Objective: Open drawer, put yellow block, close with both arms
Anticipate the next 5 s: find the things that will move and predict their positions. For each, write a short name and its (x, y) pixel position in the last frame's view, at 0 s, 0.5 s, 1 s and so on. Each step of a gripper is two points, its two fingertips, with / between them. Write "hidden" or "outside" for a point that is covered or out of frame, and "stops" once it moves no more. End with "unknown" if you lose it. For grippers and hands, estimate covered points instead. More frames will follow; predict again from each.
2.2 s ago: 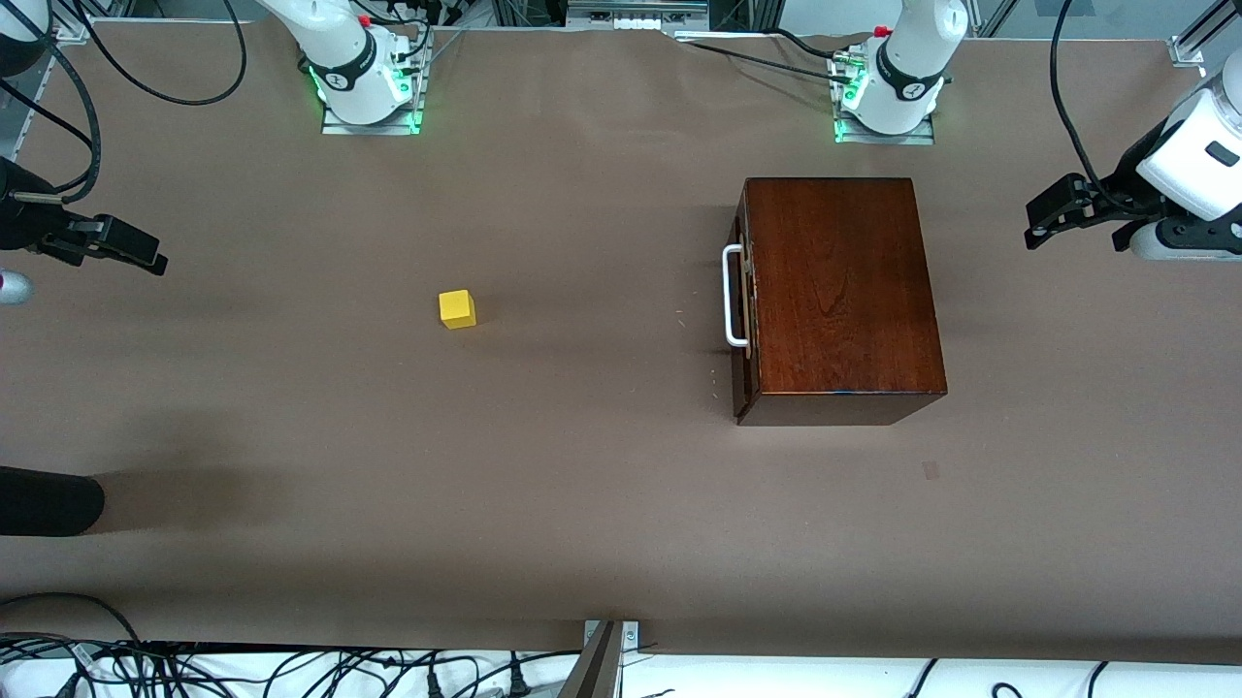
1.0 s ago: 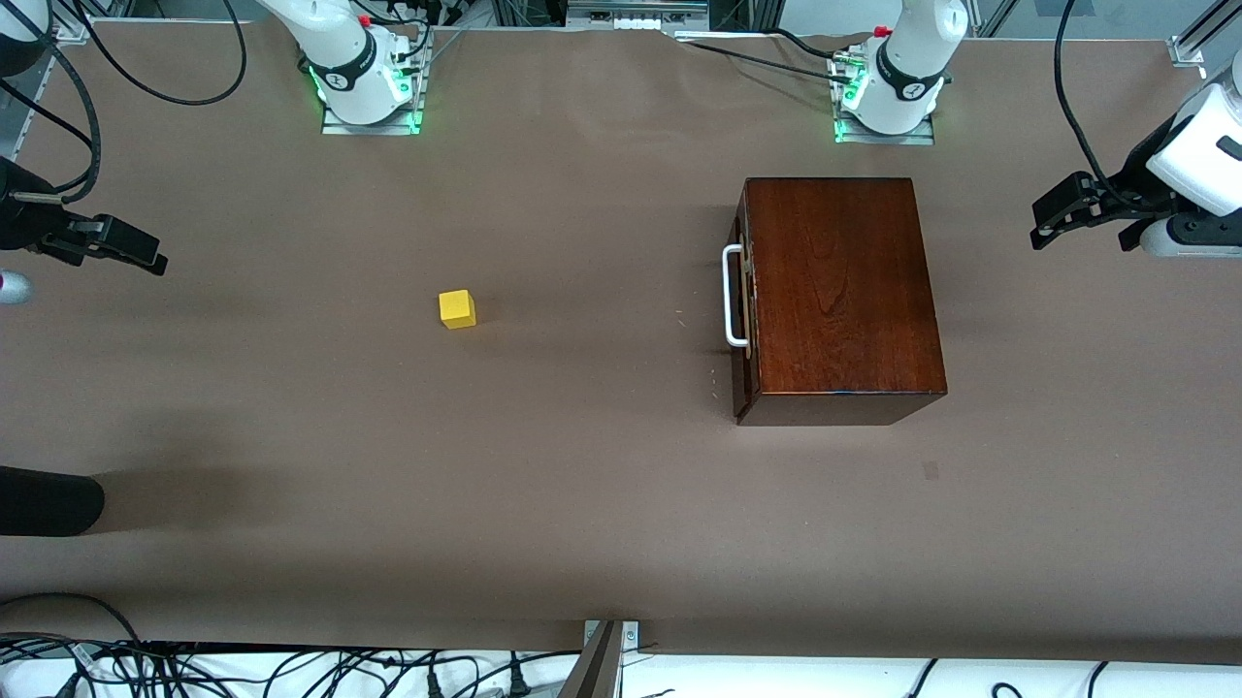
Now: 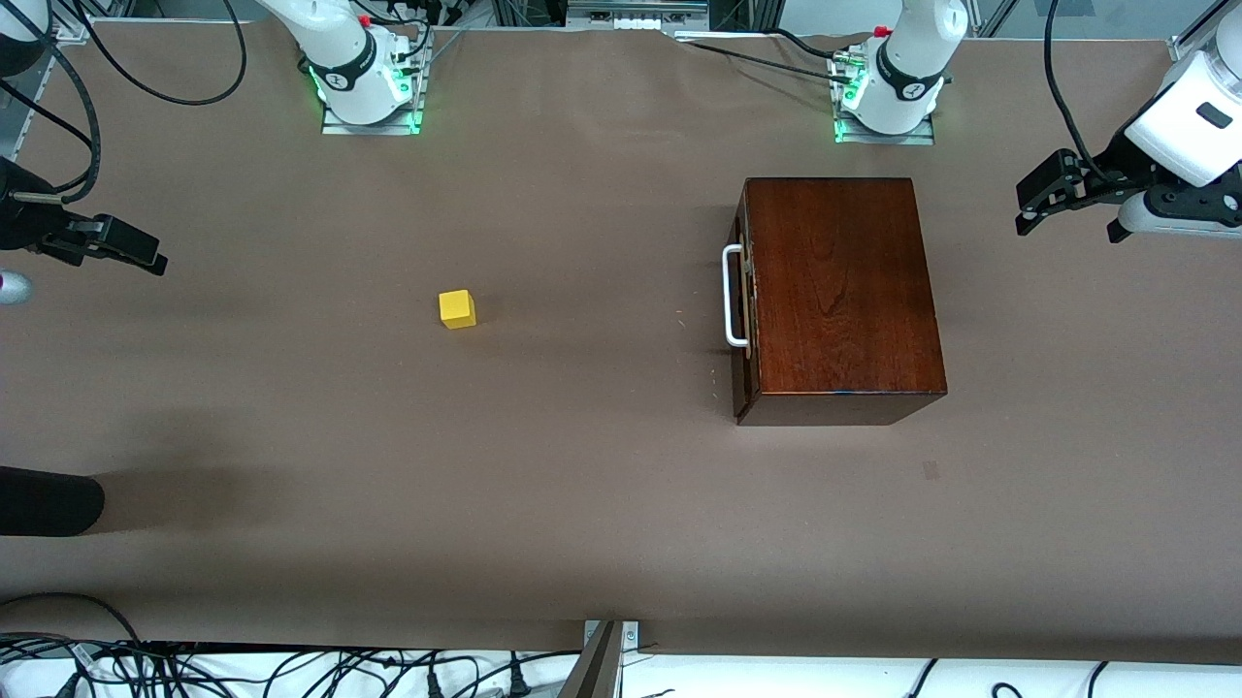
robot's left gripper: (1021, 228)/(1107, 235) (1017, 228)/(1102, 236) (1001, 244)/(1082, 252) (981, 241)/(1060, 251) (862, 248)/(934, 257) (718, 251)/(783, 258) (664, 250)/(724, 253) (665, 278)/(721, 274) (670, 288)/(725, 282) (675, 296)/(730, 290) (674, 299)/(729, 293)

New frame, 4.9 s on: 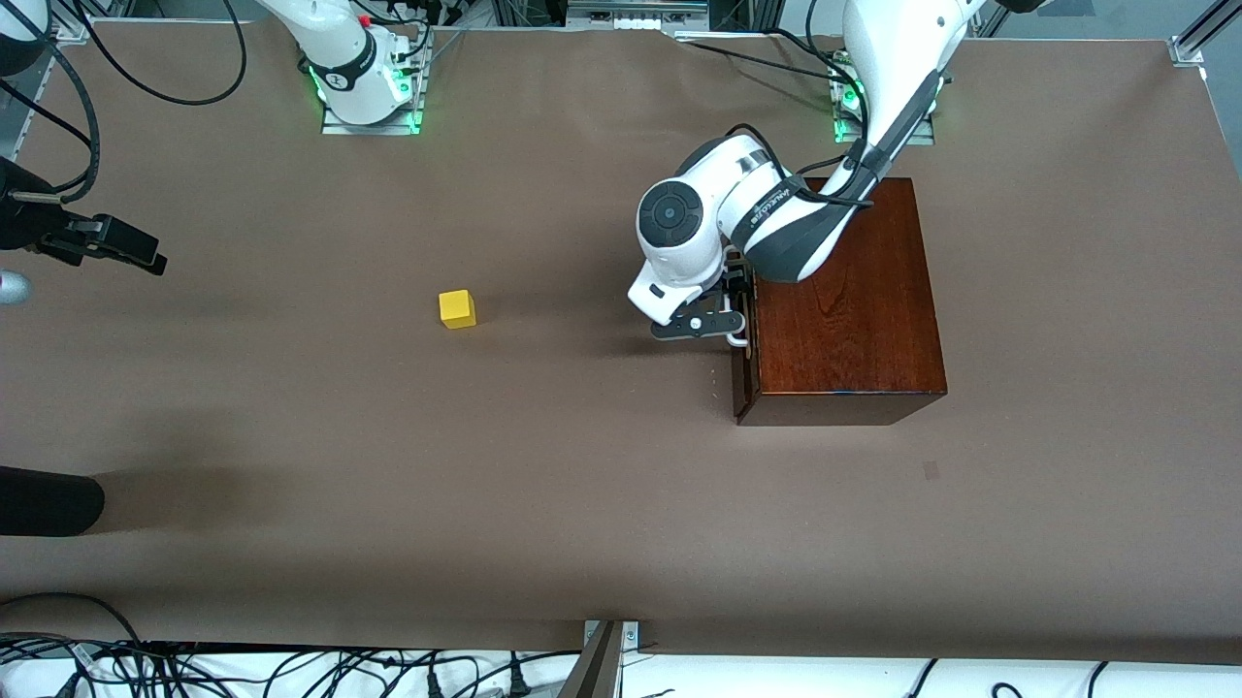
wooden drawer with white handle: (819, 299) (819, 299) (796, 299) (773, 299) (746, 299) (738, 299) (729, 299) stops
robot's left gripper: (675, 299)/(729, 293) (672, 300)/(726, 292) (649, 295)/(702, 285) (634, 289)/(687, 280) (604, 275)/(656, 267) (602, 274)/(655, 267) (586, 273)/(638, 266) (578, 273)/(631, 266) (591, 263)/(648, 257) (658, 264)/(724, 250) (818, 263)/(895, 254)
robot's right gripper: (84, 258)/(159, 267) (84, 258)/(159, 267) (84, 258)/(159, 267) (83, 258)/(159, 267) (81, 258)/(156, 267) (83, 258)/(159, 267) (83, 258)/(159, 267) (84, 258)/(159, 267) (85, 258)/(161, 267) (186, 264)/(260, 265) (334, 264)/(404, 265)

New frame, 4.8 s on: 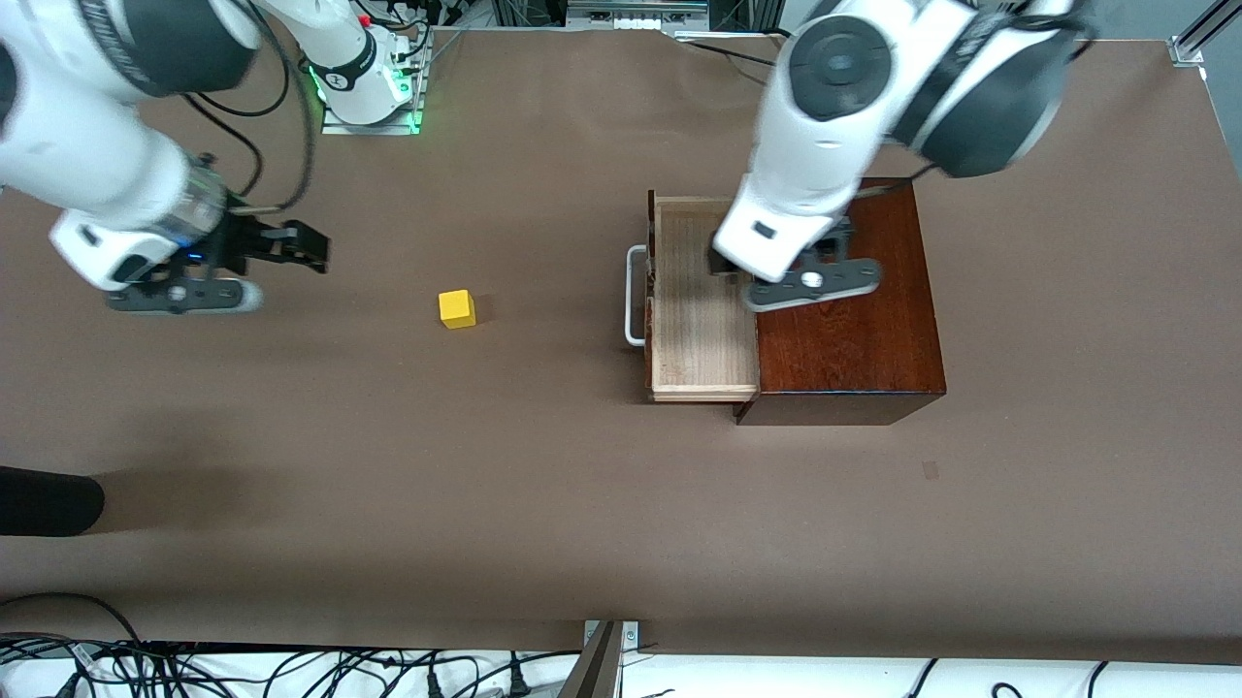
yellow block: (456, 308) (456, 308) (456, 308) (456, 308) (456, 308) (450, 307) (434, 267) (508, 217) (609, 191) (675, 197) (680, 228)
robot's left gripper: (735, 275)/(807, 262) (903, 239)/(984, 233) (951, 229)/(1026, 224) (982, 244)/(1055, 237) (1015, 255)/(1089, 246) (1024, 257)/(1099, 246) (1048, 260)/(1123, 247) stops
robot's right gripper: (251, 268)/(323, 267) (370, 250)/(437, 251) (397, 264)/(451, 265) (420, 300)/(470, 299) (432, 311)/(477, 305) (437, 315)/(467, 311) (401, 265)/(439, 266) (493, 204)/(530, 217) (608, 177)/(630, 203) (678, 182)/(685, 213) (686, 221)/(689, 251)

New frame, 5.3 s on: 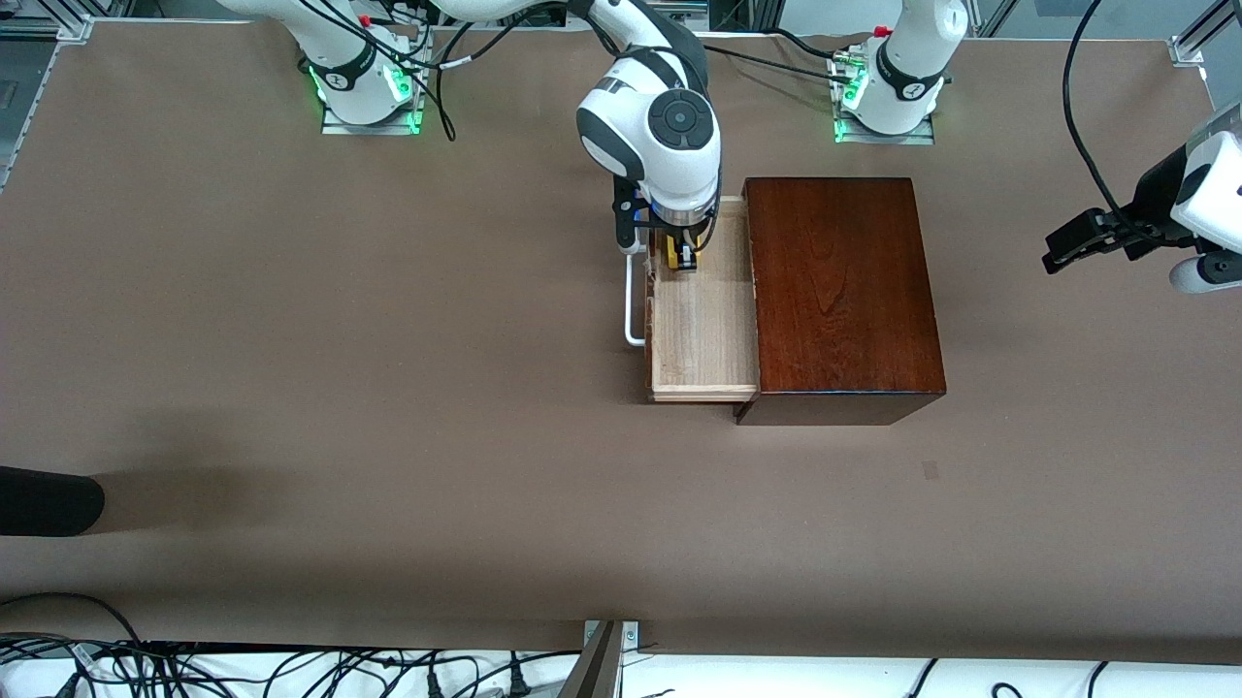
robot's left gripper: (1049, 265)/(1124, 252) (1049, 266)/(1124, 253) (1047, 266)/(1122, 254) (1052, 275)/(1126, 261) (1018, 281)/(1089, 271) (881, 268)/(947, 248) (737, 233)/(793, 195) (630, 229)/(670, 181) (583, 248)/(609, 209) (595, 258)/(596, 255) (615, 280)/(615, 280)
robot's right gripper: (684, 236)/(686, 265) (687, 217)/(691, 269) (620, 181)/(633, 243) (417, 154)/(464, 212) (225, 166)/(291, 200) (77, 219)/(153, 230) (78, 249)/(156, 253) stops

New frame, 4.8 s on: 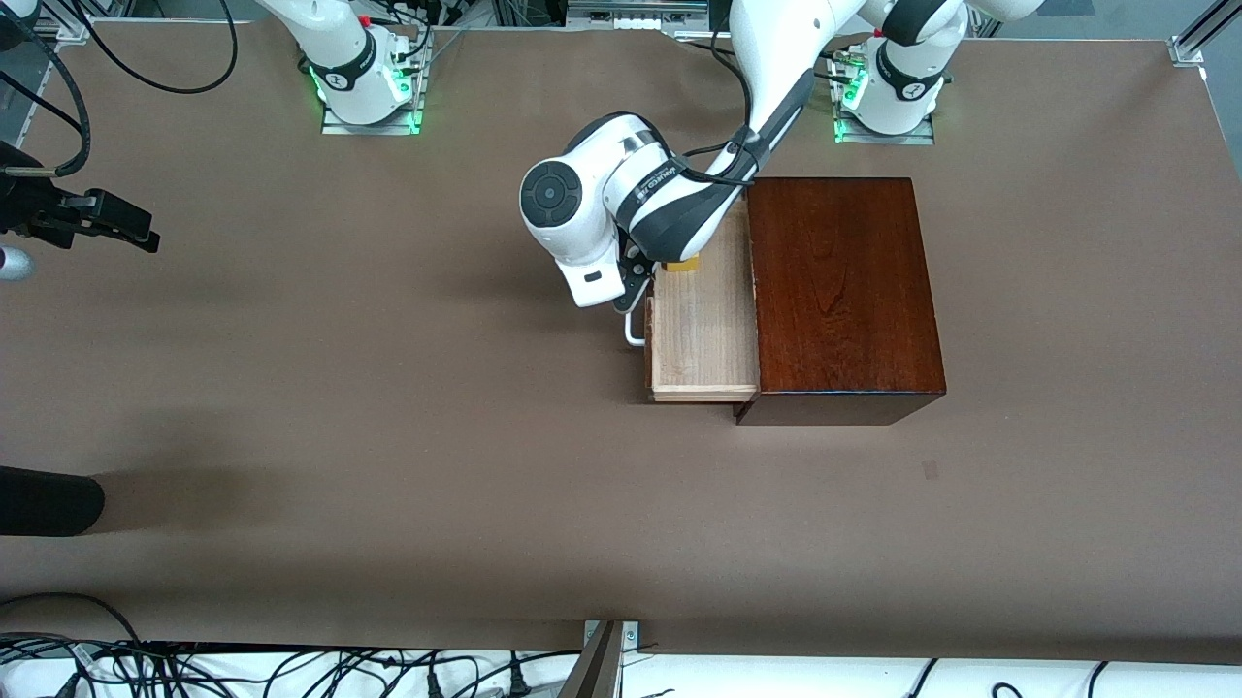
wooden drawer with white handle: (720, 299) (721, 299) (722, 299) (733, 300) (768, 299) (785, 299) (799, 299) (819, 299) stops
robot's left gripper: (609, 274)/(610, 273) (618, 284)/(618, 283) (618, 284)/(618, 284) (624, 290)/(624, 289) (663, 292)/(663, 291) (697, 295)/(697, 294) (706, 296)/(706, 295) (734, 302)/(735, 302) (742, 293)/(749, 282) (736, 258)/(780, 216) (862, 225)/(935, 190)

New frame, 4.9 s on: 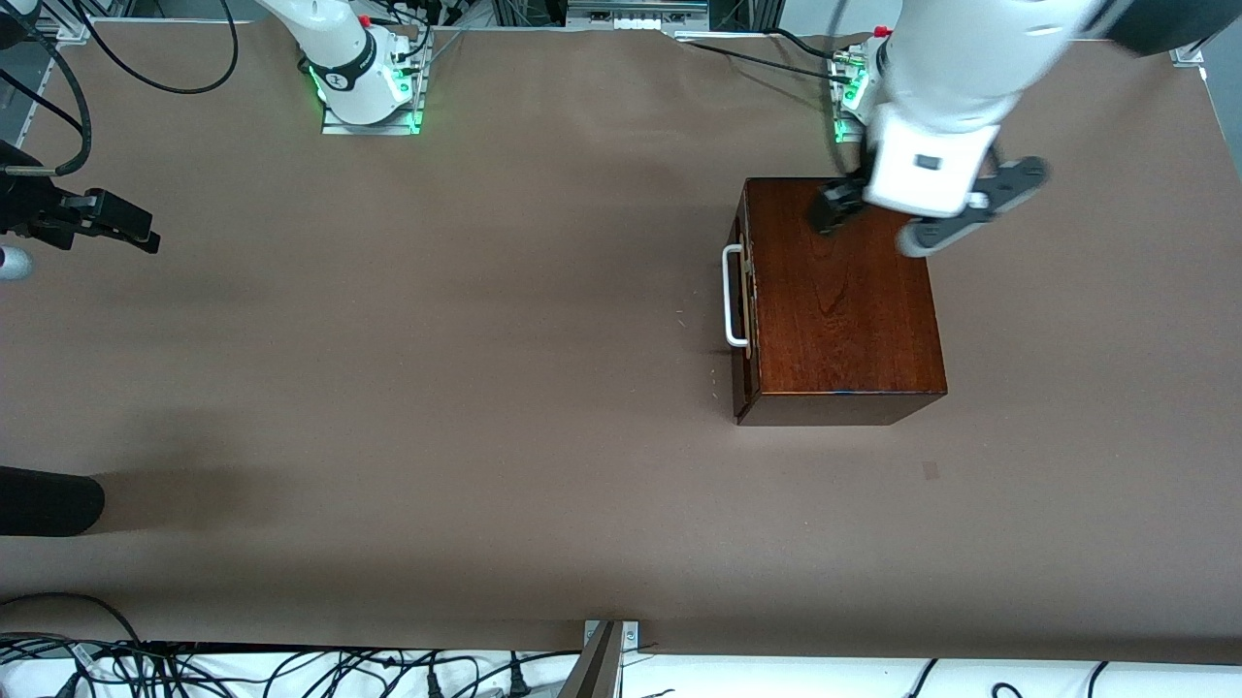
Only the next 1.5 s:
robot's left gripper: (827, 227)/(896, 189) (968, 229)/(1050, 215) (1017, 248)/(1097, 243) (1028, 251)/(1106, 244)

